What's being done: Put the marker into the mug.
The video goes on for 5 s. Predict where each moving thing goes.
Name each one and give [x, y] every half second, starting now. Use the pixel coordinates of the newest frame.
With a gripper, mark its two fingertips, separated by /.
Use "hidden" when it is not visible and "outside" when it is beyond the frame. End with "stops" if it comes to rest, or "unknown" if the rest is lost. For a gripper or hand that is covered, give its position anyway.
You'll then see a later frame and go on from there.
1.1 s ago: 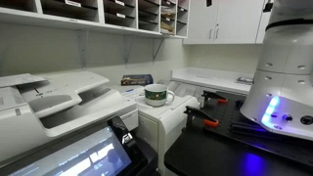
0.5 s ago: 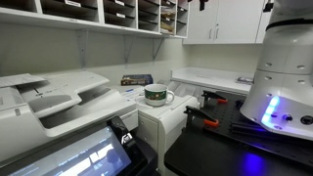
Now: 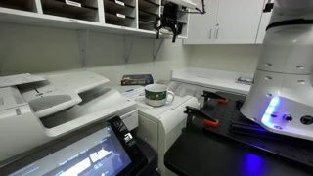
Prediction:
red-capped marker: hidden hidden hidden hidden hidden hidden hidden hidden [158, 78] [161, 71] [160, 74]
gripper: [172, 43]/[158, 39] [165, 64]/[152, 62] [164, 76]/[152, 74] [163, 84]/[154, 83] [159, 84]/[150, 83] [158, 87]/[149, 86] [155, 91]/[150, 91] [153, 90]/[150, 89] [162, 76]/[159, 76] [164, 69]/[160, 69] [162, 72]/[158, 72]

